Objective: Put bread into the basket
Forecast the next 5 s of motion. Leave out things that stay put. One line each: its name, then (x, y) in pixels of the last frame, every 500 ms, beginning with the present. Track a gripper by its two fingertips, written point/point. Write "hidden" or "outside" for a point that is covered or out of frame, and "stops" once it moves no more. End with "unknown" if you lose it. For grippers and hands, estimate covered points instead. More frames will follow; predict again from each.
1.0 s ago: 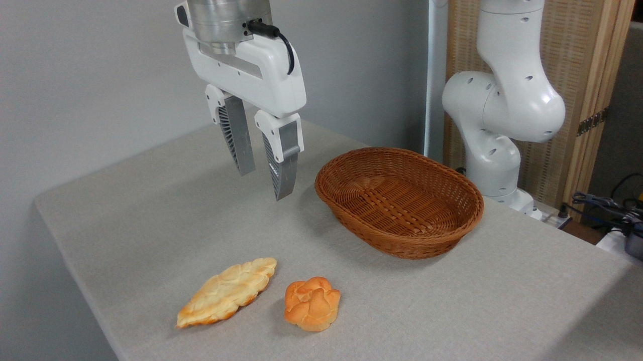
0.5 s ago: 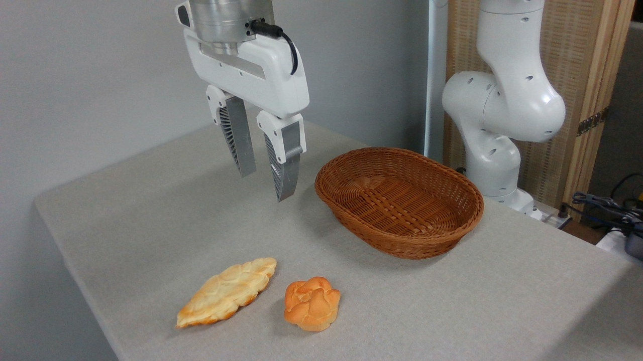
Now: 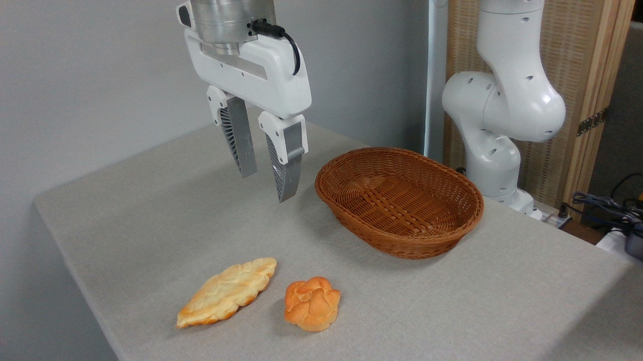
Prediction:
long pale leaf-shaped bread: (227, 292) (227, 292) (227, 292) (227, 292) (227, 292) (227, 293) (227, 294) (230, 237) (323, 166) (368, 166) (367, 183)
white gripper with gray fingers: (249, 174)/(287, 199) (239, 186)/(277, 211) (218, 228)/(257, 256) (220, 253)/(254, 281) (223, 271)/(254, 296) (226, 279)/(256, 301) (230, 281)/(249, 294) (232, 221)/(253, 236) (322, 153)/(342, 166) (367, 153)/(386, 164) (363, 154)/(389, 173)

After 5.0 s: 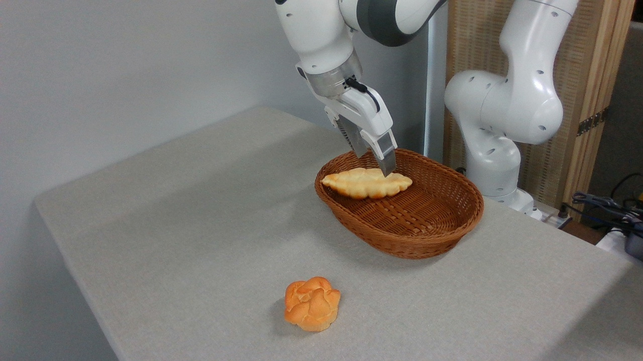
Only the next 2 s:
white gripper with gray fingers: (363, 154)/(389, 173) (339, 140)/(367, 161) (251, 144)/(282, 170) (237, 161)/(269, 187) (246, 162)/(279, 186)

